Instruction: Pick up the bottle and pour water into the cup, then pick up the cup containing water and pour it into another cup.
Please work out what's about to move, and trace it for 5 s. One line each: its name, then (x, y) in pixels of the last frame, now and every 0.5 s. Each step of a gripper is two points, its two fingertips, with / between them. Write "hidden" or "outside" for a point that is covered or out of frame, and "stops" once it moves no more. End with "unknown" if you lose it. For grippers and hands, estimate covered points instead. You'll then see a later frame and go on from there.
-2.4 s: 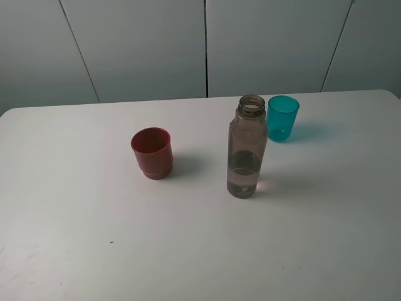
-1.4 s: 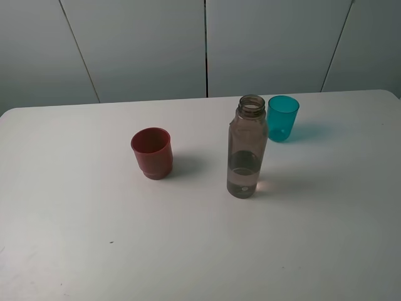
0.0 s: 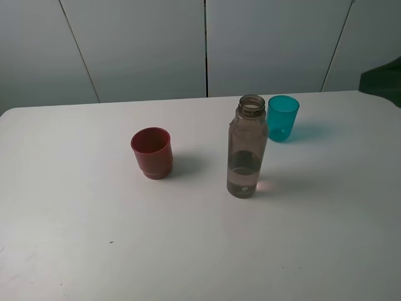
smoky translucent bottle: (246, 149) (246, 149) (246, 149) (246, 149) (246, 149) (246, 149) (246, 149) (244, 147) (251, 135) (259, 121) (281, 110)
black robot gripper: (360, 82)/(400, 65) (290, 146)/(339, 126) (263, 162)/(311, 142) (246, 165)/(293, 145) (234, 161)/(278, 142) (223, 155)/(266, 138) (215, 154)/(257, 136) (216, 151)/(247, 136) (223, 138)/(255, 125) (230, 125)/(263, 114) (253, 116)/(283, 102)

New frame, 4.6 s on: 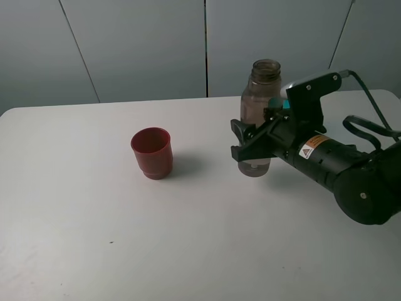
smoky translucent bottle: (259, 120) (284, 108) (308, 97) (332, 86) (333, 88) (332, 91) (332, 93) (338, 91) (341, 91) (342, 88) (339, 81)
black robot gripper: (231, 124)/(264, 112) (256, 114)/(285, 100) (280, 105)/(307, 88) (305, 96)/(329, 76) (307, 100)/(328, 75) (309, 104)/(326, 75) (312, 108)/(325, 75) (318, 106)/(330, 73) (324, 105)/(333, 72) (328, 104)/(332, 70) (326, 99)/(328, 65)

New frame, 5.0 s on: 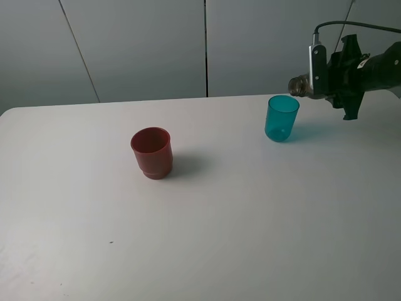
smoky translucent bottle: (338, 80) (340, 65) (339, 65) (339, 64) (341, 63) (344, 59) (344, 52) (345, 46) (342, 44) (339, 44) (338, 48)
black robot gripper: (326, 99)/(328, 65) (328, 85)/(328, 51) (329, 86)/(326, 51) (330, 87)/(325, 51) (332, 86)/(325, 51) (337, 83)/(327, 48) (340, 76)/(327, 43) (342, 70)/(327, 39) (341, 69)/(324, 38) (339, 68)/(321, 38) (339, 71)/(320, 41)

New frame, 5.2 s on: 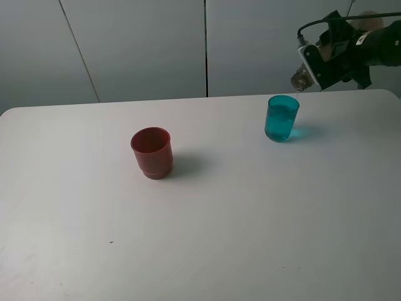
smoky translucent bottle: (338, 50) (336, 57) (342, 75) (348, 92) (348, 103) (343, 108) (340, 112) (343, 117) (347, 123) (352, 126) (354, 127)
black robot gripper: (339, 73)/(320, 43) (331, 79)/(321, 46) (328, 88)/(336, 67) (325, 98)/(352, 87) (322, 103)/(357, 99) (317, 108)/(352, 103) (314, 113)/(349, 107) (313, 110)/(355, 104) (312, 107)/(361, 101) (332, 68)/(381, 66) (323, 58)/(372, 58)

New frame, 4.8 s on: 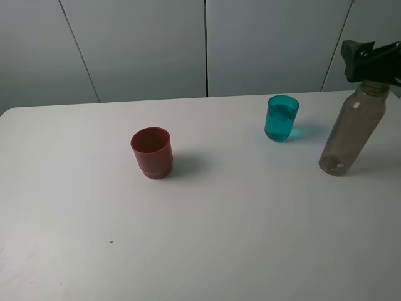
black robot gripper: (343, 46)/(392, 46) (301, 72)/(351, 70) (259, 99)/(310, 94) (237, 118)/(290, 113) (240, 124)/(294, 122) (240, 125)/(295, 125) (242, 123)/(296, 125) (243, 120)/(297, 123) (244, 116)/(298, 121) (243, 115)/(297, 120) (249, 113)/(303, 118)

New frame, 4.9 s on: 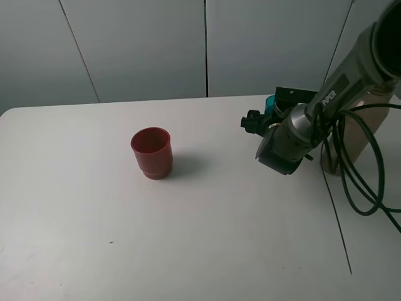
teal translucent cup: (279, 117) (279, 117) (279, 117) (277, 116) (268, 109) (247, 92) (215, 86) (187, 106) (182, 110) (178, 112) (178, 112)
black robot gripper: (249, 114)/(303, 119) (249, 109)/(303, 115) (254, 110)/(293, 114) (253, 110)/(291, 114) (245, 102)/(282, 103) (226, 82)/(263, 80) (197, 77)/(230, 69) (169, 106)/(196, 88) (164, 116)/(188, 93) (161, 123)/(181, 95) (166, 127)/(180, 96)

